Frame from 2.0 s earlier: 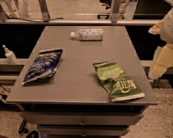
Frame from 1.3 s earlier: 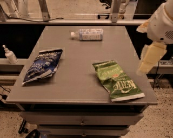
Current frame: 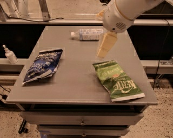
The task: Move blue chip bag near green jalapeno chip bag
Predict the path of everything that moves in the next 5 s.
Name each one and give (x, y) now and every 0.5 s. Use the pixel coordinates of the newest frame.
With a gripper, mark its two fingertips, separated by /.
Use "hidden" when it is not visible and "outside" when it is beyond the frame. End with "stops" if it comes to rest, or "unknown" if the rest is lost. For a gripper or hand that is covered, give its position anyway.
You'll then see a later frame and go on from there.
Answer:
blue chip bag: (44, 66) (44, 66) (44, 66) (44, 66) (44, 66) (43, 65) (41, 63) (43, 61) (49, 59) (55, 50) (59, 45)
robot gripper: (98, 58)/(96, 18) (87, 58)/(79, 22) (75, 61)/(65, 28) (66, 65)/(55, 33) (60, 68)/(48, 37) (54, 65)/(46, 45) (49, 59)/(46, 52) (50, 56)/(48, 51) (54, 51)/(52, 47) (60, 42)/(58, 39) (63, 38)/(62, 34)

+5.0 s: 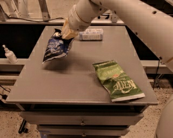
blue chip bag: (59, 45) (64, 45) (74, 44) (84, 44) (92, 49) (94, 58) (95, 64) (95, 65) stops
green jalapeno chip bag: (117, 81) (117, 81) (117, 81) (117, 81) (117, 81) (120, 84) (125, 88) (127, 90) (127, 90) (128, 91) (129, 92)
robot gripper: (63, 38)/(62, 34) (69, 37)/(68, 34) (80, 37)/(79, 33) (91, 38)/(90, 34) (99, 43)/(99, 39) (102, 52)/(102, 48) (103, 60)/(104, 56) (103, 62)/(104, 58) (104, 62)/(104, 58) (102, 72)/(109, 47) (105, 73)/(115, 36)

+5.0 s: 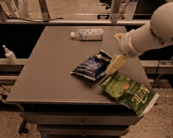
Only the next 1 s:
robot gripper: (105, 73)/(115, 36) (116, 64)/(126, 26) (128, 57)/(139, 18)

